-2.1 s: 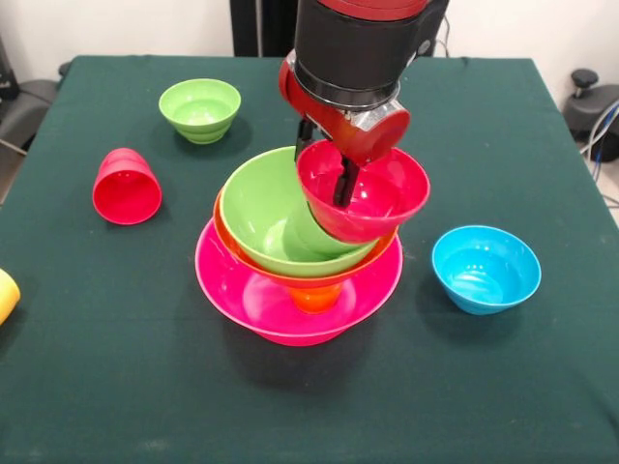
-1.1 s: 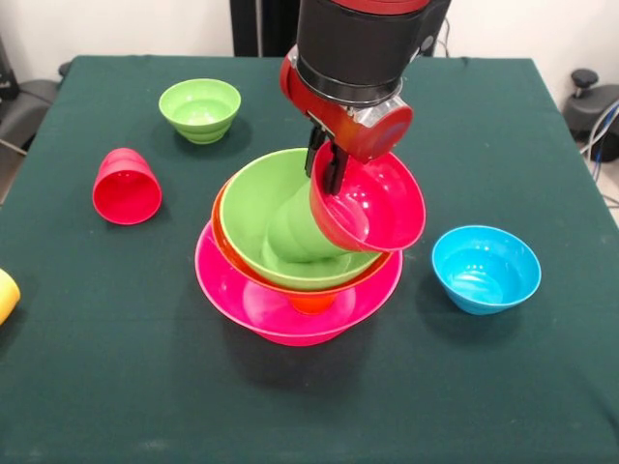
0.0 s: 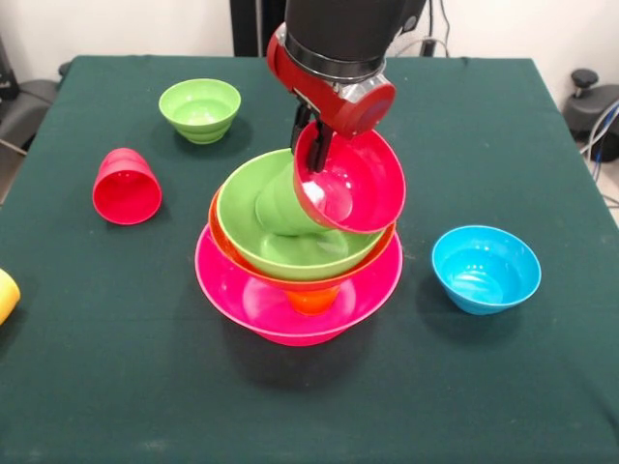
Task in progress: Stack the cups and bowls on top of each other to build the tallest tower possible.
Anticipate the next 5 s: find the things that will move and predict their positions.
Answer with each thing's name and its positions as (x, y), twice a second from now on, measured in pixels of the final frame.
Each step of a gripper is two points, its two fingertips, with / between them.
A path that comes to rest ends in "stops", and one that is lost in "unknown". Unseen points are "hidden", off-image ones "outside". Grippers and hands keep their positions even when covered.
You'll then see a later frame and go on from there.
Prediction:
small red bowl: (349, 177) (347, 162) (343, 157) (342, 157) (346, 159) (368, 158) (379, 157) (380, 154) (372, 153) (351, 161) (343, 180)
green cup: (299, 196) (295, 186) (293, 180) (293, 181) (295, 182) (314, 182) (326, 182) (325, 183) (318, 182) (299, 187) (293, 199)
robot gripper: (296, 153)/(314, 170) (293, 139)/(312, 157) (289, 132)/(309, 151) (289, 133)/(309, 152) (292, 135)/(311, 153) (312, 135)/(331, 153) (324, 135)/(344, 151) (322, 133)/(341, 150) (315, 132)/(334, 149) (290, 131)/(316, 154) (266, 128)/(308, 164)

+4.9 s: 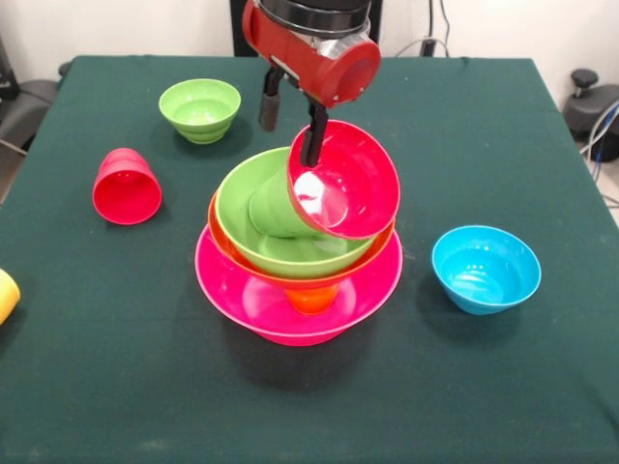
small red bowl: (343, 180) (342, 182) (344, 179) (343, 180) (339, 175) (308, 168) (249, 176) (253, 170) (256, 167) (257, 166) (253, 172)
green cup: (293, 199) (292, 200) (294, 199) (292, 200) (289, 197) (267, 199) (230, 211) stops
large green bowl: (302, 213) (302, 213) (302, 213) (301, 212) (297, 211) (276, 207) (238, 211) stops
large orange bowl: (302, 224) (302, 224) (302, 224) (302, 224) (298, 222) (283, 219) (263, 220) stops
orange cup: (310, 279) (310, 279) (310, 279) (310, 279) (309, 278) (305, 274) (299, 272) stops
robot gripper: (267, 130)/(309, 165) (264, 124)/(308, 159) (265, 123)/(309, 158) (269, 117)/(312, 151) (268, 105)/(308, 138) (245, 106)/(281, 138) (223, 108)/(257, 140) (237, 113)/(274, 145) (256, 117)/(295, 149) (265, 120)/(305, 152) (266, 122)/(307, 155)

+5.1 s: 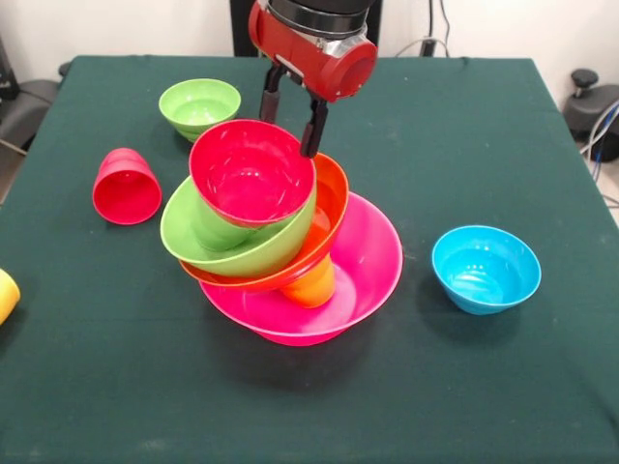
robot gripper: (266, 123)/(308, 156) (274, 125)/(316, 158) (274, 133)/(316, 167) (279, 125)/(321, 158) (310, 117)/(354, 149) (312, 120)/(356, 153) (289, 139)/(333, 174) (277, 167)/(320, 204) (294, 178)/(337, 214) (307, 154)/(353, 189) (331, 101)/(380, 137)

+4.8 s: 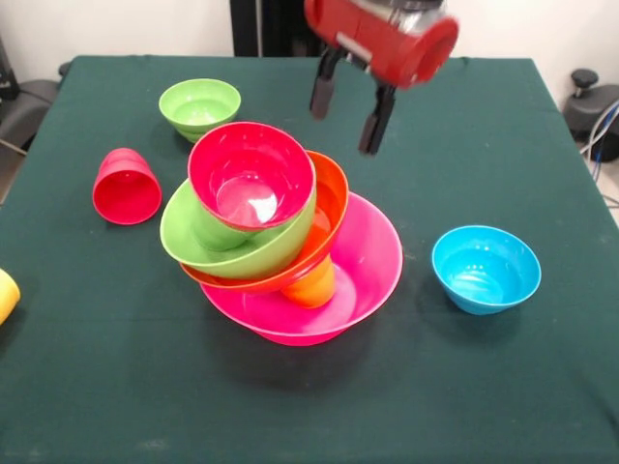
robot gripper: (317, 118)/(368, 153) (353, 76)/(399, 112) (364, 65)/(398, 101) (350, 71)/(375, 110) (343, 86)/(363, 126) (344, 100)/(362, 141) (366, 122)/(380, 164) (379, 123)/(391, 165) (378, 130)/(391, 173) (376, 148)/(389, 193) (382, 165)/(397, 211)

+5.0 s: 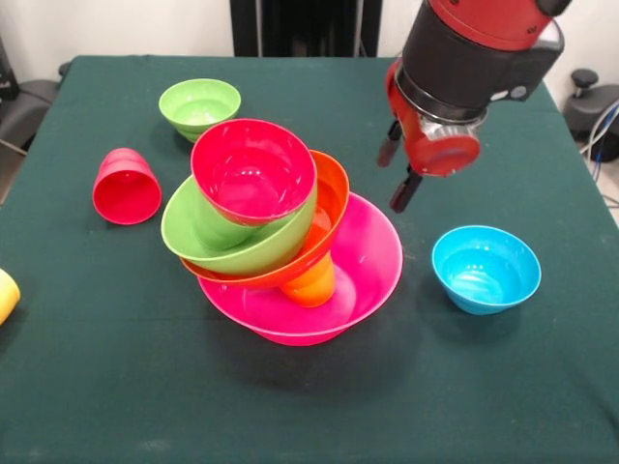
robot gripper: (382, 165)/(397, 211) (423, 186)/(438, 229) (438, 183)/(454, 229) (442, 186)/(457, 232) (431, 195)/(445, 240) (427, 200)/(439, 245) (428, 203)/(440, 247) (431, 206)/(443, 249) (446, 208)/(459, 252) (458, 211)/(472, 254) (459, 221)/(476, 264)

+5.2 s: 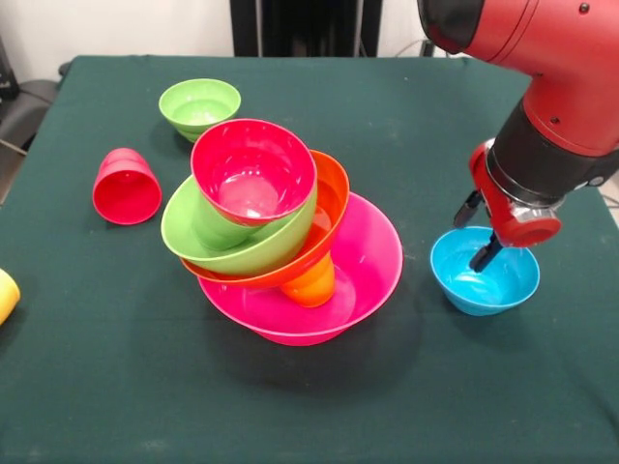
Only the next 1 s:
robot gripper: (458, 226)/(476, 270) (455, 230)/(471, 273) (449, 233)/(464, 275)

